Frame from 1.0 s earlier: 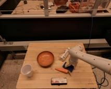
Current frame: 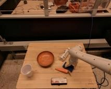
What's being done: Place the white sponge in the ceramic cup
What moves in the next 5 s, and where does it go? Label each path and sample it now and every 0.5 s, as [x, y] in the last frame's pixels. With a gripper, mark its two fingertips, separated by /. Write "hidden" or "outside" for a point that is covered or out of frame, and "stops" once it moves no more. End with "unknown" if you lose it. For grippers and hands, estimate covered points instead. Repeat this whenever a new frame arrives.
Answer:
robot's right gripper: [73, 68]/[72, 68] [73, 68]/[72, 68] [75, 68]/[69, 68] [78, 67]/[67, 67] [78, 68]/[67, 67] [77, 66]/[65, 66] [77, 66]/[64, 65] [78, 66]/[66, 66] [78, 65]/[66, 67] stops

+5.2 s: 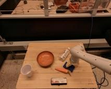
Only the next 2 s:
robot's right gripper: [78, 65]/[67, 67] [77, 66]/[67, 69] [76, 66]/[66, 70] [75, 67]/[68, 69] [72, 68]/[71, 68]

